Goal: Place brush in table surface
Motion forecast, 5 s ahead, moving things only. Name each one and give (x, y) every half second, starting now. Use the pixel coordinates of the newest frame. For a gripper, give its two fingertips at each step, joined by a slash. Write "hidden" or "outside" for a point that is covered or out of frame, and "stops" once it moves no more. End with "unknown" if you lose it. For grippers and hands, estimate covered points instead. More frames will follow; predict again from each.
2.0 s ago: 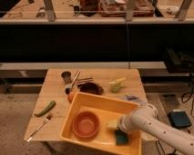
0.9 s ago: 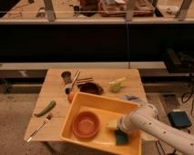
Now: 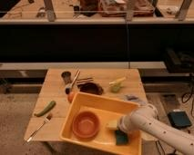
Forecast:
robot's right gripper: (126, 131)/(107, 126) (127, 127)/(107, 124) (125, 113)/(101, 115) (121, 92)/(96, 101) (120, 83)/(96, 96) (116, 73)/(98, 93) (109, 60)/(103, 82) (108, 60)/(104, 83) (106, 66)/(103, 88) (99, 72)/(88, 90) (98, 74)/(85, 89)

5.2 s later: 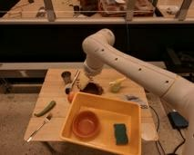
robot's right gripper: (98, 74)/(84, 89) (102, 74)/(81, 82) (106, 71)/(84, 72) (106, 73)/(84, 73) (98, 70)/(79, 65) (88, 69)/(72, 61) (85, 70)/(70, 62) (85, 71)/(70, 63) (85, 73)/(70, 65) (84, 74)/(70, 67) (83, 75)/(69, 68)

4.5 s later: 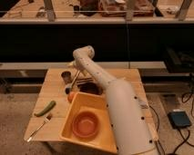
dish brush with black bristles: (72, 83) (72, 83) (72, 83) (72, 83) (72, 83) (72, 83) (72, 83) (71, 84) (70, 84) (69, 83) (67, 83)
robot's right gripper: (84, 74)/(70, 67) (83, 75)/(69, 68) (83, 76)/(69, 70) (83, 78)/(69, 72) (81, 78)/(71, 74) (81, 79)/(71, 74) (79, 78)/(72, 75) (79, 78)/(72, 76) (76, 78)/(74, 77) (76, 78)/(73, 77) (75, 74)/(72, 73)

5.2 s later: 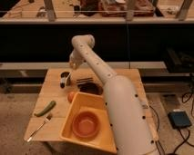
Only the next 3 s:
dish brush with black bristles: (66, 78) (67, 69) (66, 65) (68, 70) (68, 71) (69, 73) (69, 75)
robot's right gripper: (74, 71)/(72, 70) (75, 60)/(73, 59) (75, 55)/(72, 54) (76, 59)/(73, 57) (76, 62)/(73, 61) (76, 62)/(73, 61) (75, 68)/(73, 67)

